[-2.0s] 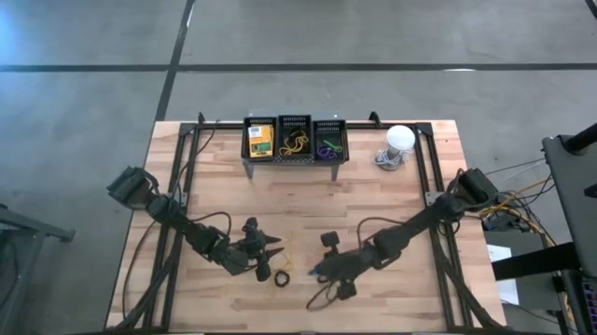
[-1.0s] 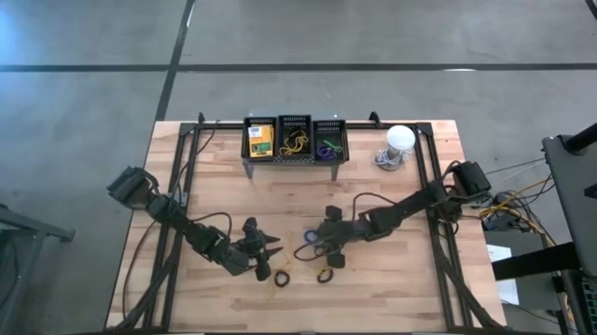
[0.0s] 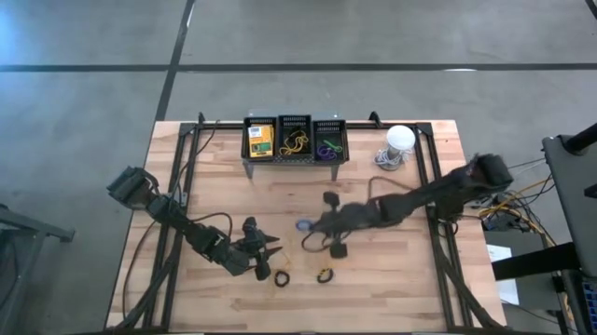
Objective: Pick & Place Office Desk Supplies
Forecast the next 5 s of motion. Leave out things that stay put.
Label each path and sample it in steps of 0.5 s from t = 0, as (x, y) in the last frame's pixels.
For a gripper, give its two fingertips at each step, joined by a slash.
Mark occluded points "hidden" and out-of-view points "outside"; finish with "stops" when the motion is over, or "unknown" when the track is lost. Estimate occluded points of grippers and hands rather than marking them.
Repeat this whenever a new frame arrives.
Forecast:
blue hair tie: (304, 225) (321, 149) (326, 152) stops
yellow rubber band: (319, 263) (319, 263) (319, 263) (319, 263) (319, 263) (318, 264) (315, 250) (309, 215) (302, 181) (293, 149) (293, 143)
robot's right gripper: (309, 231)/(309, 230) (326, 153)/(326, 152) (327, 148)/(331, 141) (322, 220)/(322, 210) (325, 277)/(322, 267) (323, 275)/(321, 268) (319, 260)/(319, 260) (308, 228)/(308, 228) (301, 155)/(301, 154) (292, 129)/(292, 129) (296, 137)/(299, 132)

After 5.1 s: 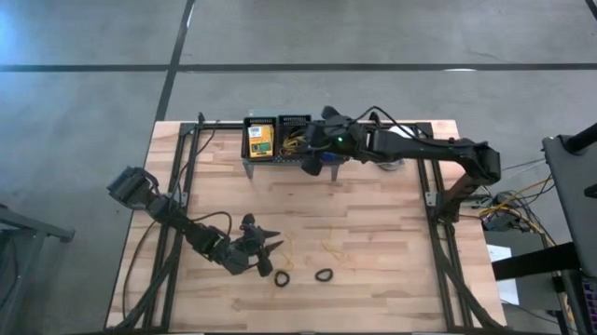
robot's left gripper: (280, 234)/(283, 242) (280, 234)/(283, 241) (281, 231)/(285, 239) (282, 225)/(286, 232) (285, 244)/(288, 252) (288, 248)/(290, 256) (286, 242)/(289, 249) (286, 244)/(286, 244) (286, 225)/(286, 225) (281, 226)/(281, 227) (282, 254)/(282, 264)
robot's right gripper: (296, 140)/(299, 133) (310, 231)/(309, 221) (327, 250)/(327, 242) (330, 247)/(331, 240) (324, 246)/(324, 238) stops

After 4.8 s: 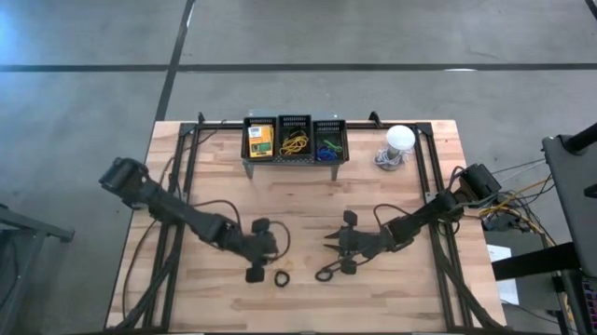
black hair tie: (324, 274) (324, 274) (324, 274) (324, 274) (324, 274) (324, 274) (324, 274) (323, 274) (323, 274) (320, 259) (316, 187)
yellow rubber band: (282, 251) hidden (283, 253) (287, 211) (292, 168) (293, 142) stops
robot's left gripper: (278, 251)/(278, 258) (286, 258)/(287, 267) (286, 248)/(286, 248) (295, 218)/(295, 218) (296, 139)/(296, 139) (284, 132)/(287, 137) (278, 167)/(283, 178) (279, 238)/(281, 248) (269, 237)/(271, 246) stops
robot's right gripper: (324, 245)/(324, 239) (324, 245)/(324, 240) (324, 245)/(324, 240) (324, 244)/(324, 240) (324, 244)/(324, 240) (324, 244)/(324, 240) (326, 267)/(324, 259) (328, 275)/(326, 265) (325, 275)/(323, 266) (321, 267)/(321, 266) (314, 167)/(314, 165)

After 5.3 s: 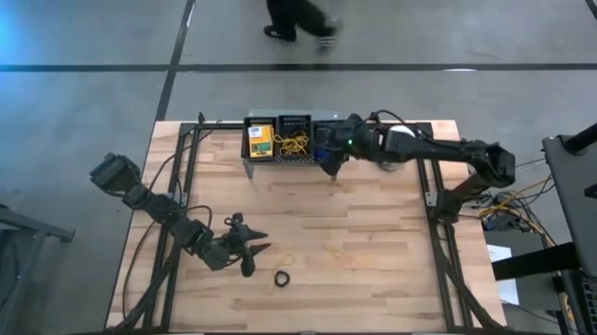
yellow rubber band: (334, 251) (334, 251) (334, 251) hidden hidden hidden hidden (290, 148) stops
robot's left gripper: (268, 236)/(271, 245) (268, 236)/(271, 245) (269, 237)/(271, 246) (274, 249)/(276, 259) (279, 248)/(281, 257) (280, 248)/(282, 257) (280, 246)/(282, 256) (279, 246)/(281, 255) (278, 246)/(281, 255) (278, 255)/(279, 264) (262, 282)/(263, 291)
robot's right gripper: (323, 143)/(324, 141) (320, 151)/(325, 142) (322, 248)/(321, 238) (316, 266)/(316, 257) (325, 249)/(327, 241) (321, 247)/(321, 246) (288, 183)/(288, 183) (287, 140)/(287, 138) (286, 156)/(288, 147) (311, 260)/(309, 253) (301, 293)/(296, 285)

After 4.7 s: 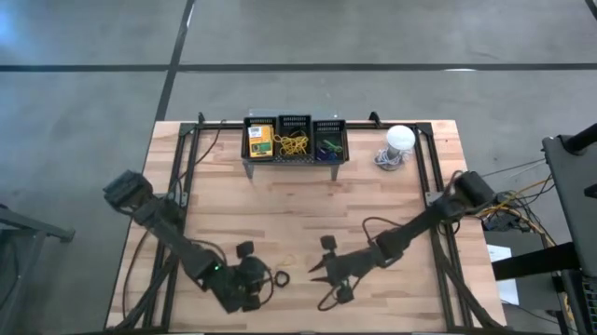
black hair tie: (282, 278) (282, 278) (279, 275) (281, 275) (289, 252) (316, 173) (324, 146) stops
robot's left gripper: (271, 268)/(272, 277) (261, 282)/(262, 290) (260, 276)/(261, 284) (261, 274)/(263, 283) (262, 271)/(264, 279) (266, 260)/(269, 268) (271, 248)/(275, 256) (271, 249)/(275, 256) (275, 263)/(276, 272) stops
robot's right gripper: (311, 278)/(309, 272) (293, 299)/(287, 289) (284, 294)/(280, 287) (283, 282)/(280, 277) (286, 267)/(286, 266) (319, 178)/(319, 177) (326, 144)/(328, 142) (324, 147)/(327, 139) (333, 236)/(332, 228) (323, 266)/(322, 259) (323, 266)/(322, 259)

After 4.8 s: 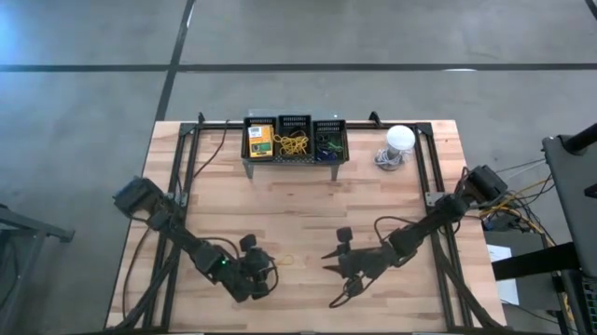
yellow rubber band: (279, 273) (280, 270) (289, 245) (313, 153) (301, 143) (297, 144) stops
robot's left gripper: (274, 259)/(276, 267) (274, 263)/(275, 265) (295, 245)/(296, 245) (303, 139)/(303, 139) (291, 137)/(293, 140) (282, 139)/(287, 145) (288, 217)/(290, 224) (281, 213)/(283, 219) stops
robot's right gripper: (323, 266)/(322, 259) (323, 265)/(322, 259) (336, 255)/(336, 250) (335, 252)/(336, 248) (336, 252)/(336, 248) (338, 250)/(338, 247) (360, 237)/(360, 235) (388, 226)/(387, 225) (379, 211)/(378, 209) stops

